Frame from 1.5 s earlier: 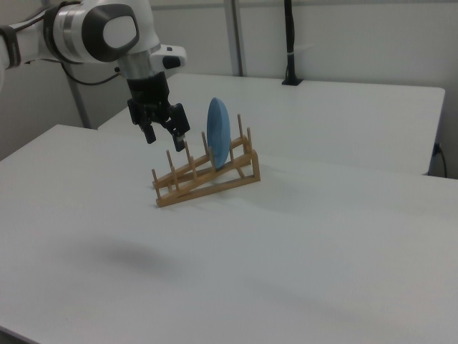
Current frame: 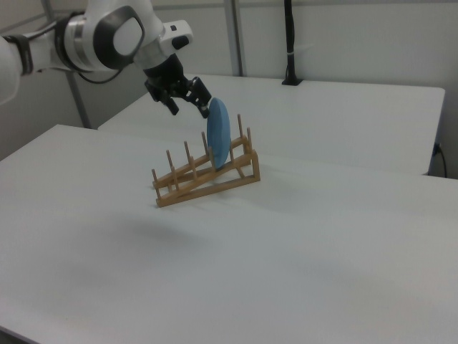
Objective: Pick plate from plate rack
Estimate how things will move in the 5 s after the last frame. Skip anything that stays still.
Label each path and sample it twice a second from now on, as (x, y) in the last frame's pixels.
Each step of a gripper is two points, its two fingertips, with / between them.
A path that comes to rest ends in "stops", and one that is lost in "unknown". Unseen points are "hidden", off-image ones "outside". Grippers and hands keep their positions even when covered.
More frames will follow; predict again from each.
blue plate: (218, 134) (218, 134) (218, 134) (215, 114) (211, 90) (191, 134) (169, 189) (146, 243) (147, 256) (149, 259) (149, 259)
gripper: (206, 115)/(178, 113) (224, 112)/(206, 114) (228, 117)/(215, 119) (226, 116)/(224, 117) (230, 85)/(228, 86) (234, 93)/(232, 93) (209, 166)/(207, 167) (188, 232)/(186, 232) (191, 250)/(189, 250) (205, 220)/(179, 220) (197, 162)/(165, 156)

